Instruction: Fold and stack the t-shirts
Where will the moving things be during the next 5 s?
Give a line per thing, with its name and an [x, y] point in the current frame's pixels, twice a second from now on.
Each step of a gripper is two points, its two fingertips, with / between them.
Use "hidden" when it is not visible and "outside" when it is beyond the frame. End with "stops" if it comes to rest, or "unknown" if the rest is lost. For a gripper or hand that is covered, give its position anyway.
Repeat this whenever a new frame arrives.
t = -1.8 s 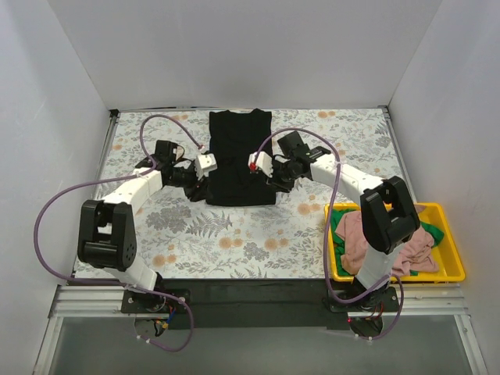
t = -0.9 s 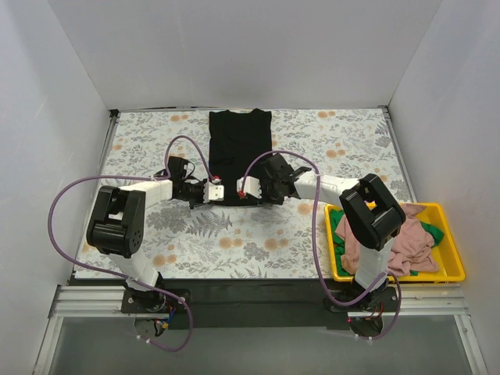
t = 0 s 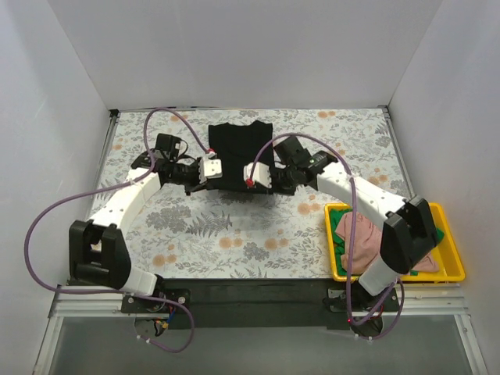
black t-shirt: [241, 156] [241, 195] [240, 193] [239, 190] [242, 215] [245, 236] [245, 236] [245, 236] [245, 238] [244, 233] [244, 232]
robot's left gripper: [214, 186]/[214, 187] [211, 214]/[211, 215] [211, 171]/[211, 172] [210, 169]/[210, 169] [214, 196]/[214, 197] [213, 194]/[215, 203] [245, 201]/[245, 211] [248, 208]/[248, 210] [246, 207]/[246, 209] [246, 200]/[246, 201] [245, 197]/[245, 199]
robot's right gripper: [274, 191]/[274, 191] [272, 204]/[272, 204] [262, 164]/[262, 164] [257, 159]/[257, 159] [266, 194]/[266, 194] [270, 203]/[272, 197] [256, 188]/[256, 188] [246, 196]/[246, 196] [242, 215]/[242, 215] [243, 216]/[243, 216] [242, 208]/[242, 208]

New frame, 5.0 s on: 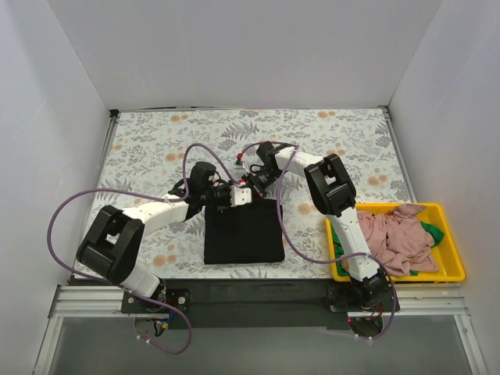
black t-shirt: [244, 232] [244, 232] [244, 229] [243, 227] [243, 227] [243, 227] [243, 227] [244, 224] [244, 208] stops
robot's left gripper: [245, 198]/[245, 200] [245, 201]/[245, 202] [246, 196]/[246, 197] [245, 198]/[245, 199] [243, 193]/[243, 202] [219, 165]/[225, 175] [211, 196]/[219, 200] [214, 198]/[215, 198] [207, 174]/[218, 176] [235, 219]/[244, 213] [225, 226]/[231, 212]
robot's right gripper: [243, 211]/[243, 211] [248, 205]/[248, 205] [247, 208]/[247, 208] [248, 208]/[248, 208] [252, 190]/[256, 186] [271, 180]/[276, 172] [271, 198]/[274, 192] [274, 195]/[274, 195] [267, 175]/[278, 164] [246, 216]/[253, 212] [257, 223]/[265, 229]

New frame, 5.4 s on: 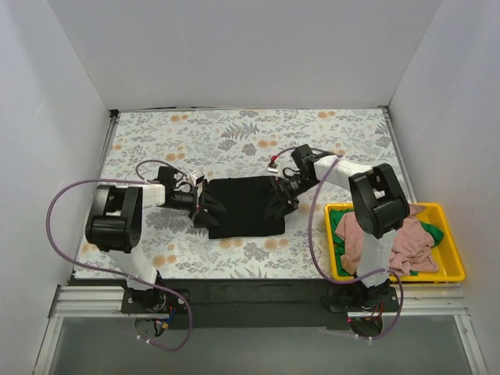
black t-shirt: [245, 207] [245, 207] [261, 198] [323, 162] [346, 151] [347, 150] [347, 150] [349, 144] [352, 137] stops
robot's left gripper: [219, 223]/[227, 210] [191, 171]/[210, 168] [179, 171]/[201, 169] [180, 172]/[202, 171] [183, 177]/[204, 176] [182, 176]/[203, 175] [178, 172]/[201, 172] [178, 172]/[200, 172] [176, 173]/[199, 173] [185, 158]/[205, 155] [185, 176]/[205, 174]
robot's right gripper: [263, 216]/[273, 217] [238, 214]/[252, 197] [253, 210]/[266, 194] [325, 173]/[339, 159] [347, 164]/[359, 149] [344, 147]/[362, 134] [330, 174]/[351, 166] [328, 177]/[349, 172] [329, 160]/[350, 156] [333, 134]/[355, 125] [298, 209]/[313, 195]

